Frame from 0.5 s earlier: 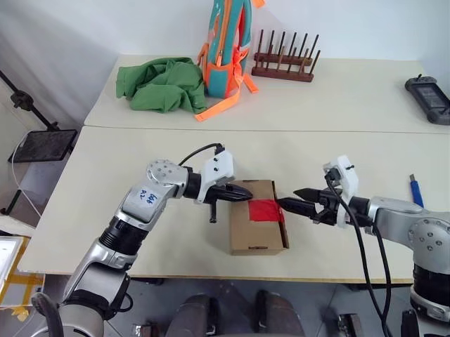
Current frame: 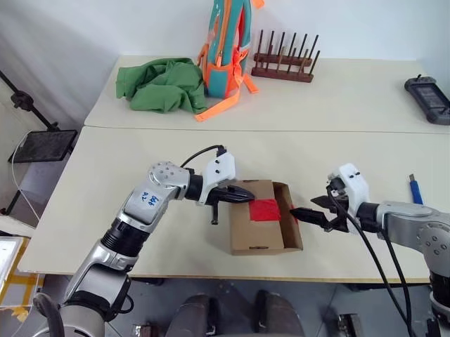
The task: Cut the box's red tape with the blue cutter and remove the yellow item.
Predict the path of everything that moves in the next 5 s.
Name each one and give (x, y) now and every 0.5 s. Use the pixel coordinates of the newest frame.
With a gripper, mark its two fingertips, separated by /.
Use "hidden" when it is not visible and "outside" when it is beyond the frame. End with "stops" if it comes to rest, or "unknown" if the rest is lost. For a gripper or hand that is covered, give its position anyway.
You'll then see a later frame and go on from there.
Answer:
cardboard box with red tape: (263, 218) (263, 218) (262, 218) (261, 218) (261, 218) (260, 217) (257, 217) (255, 218) (304, 201) (315, 198) (311, 202)
left gripper: (255, 196)/(255, 199) (254, 196)/(254, 199) (253, 196)/(253, 199) (251, 197)/(251, 199) (252, 199)/(252, 201) (250, 199)/(250, 201) (247, 199)/(247, 201) (244, 199)/(244, 201) (275, 194)/(275, 196) (277, 204)/(277, 206) (269, 213)/(269, 215)
right gripper: (310, 200)/(289, 211) (303, 203)/(285, 214) (296, 207)/(281, 218) (291, 205)/(279, 216) (297, 211)/(286, 221) (286, 212)/(279, 218) (267, 210)/(266, 213) (264, 209)/(263, 212) (307, 186)/(304, 185) (312, 181)/(310, 180) (304, 186)/(301, 185)

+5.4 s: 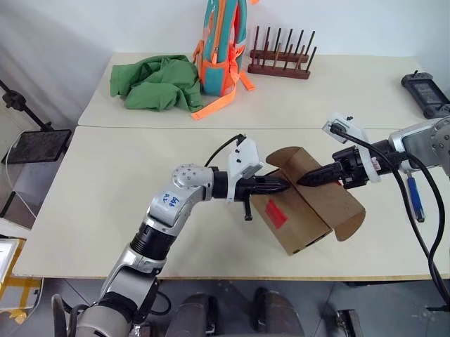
cardboard box with red tape: (307, 200) (316, 199) (307, 208) (300, 201) (300, 203) (300, 204) (298, 205) (295, 205) (296, 198) (283, 192) (275, 191)
yellow plush toy: hidden (279, 215) (271, 216) (269, 206) (271, 206) (273, 207) (272, 207) (269, 208) (278, 190) (214, 159) (152, 165)
left gripper: (290, 184)/(290, 186) (267, 207)/(266, 209) (252, 218)/(252, 220) (234, 190)/(239, 206) (262, 164)/(267, 188) (290, 138)/(296, 171) (282, 161)/(280, 194) (268, 193)/(270, 218) (276, 179)/(281, 194) (207, 148)/(213, 155) (143, 153)/(156, 161)
right gripper: (299, 183)/(296, 182) (321, 173)/(319, 171) (330, 182)/(327, 180) (323, 180)/(319, 180) (349, 186)/(339, 204) (374, 193)/(360, 228) (388, 205)/(367, 246) (387, 213)/(362, 251) (384, 209)/(357, 245) (333, 189)/(314, 228) (298, 181)/(284, 221)

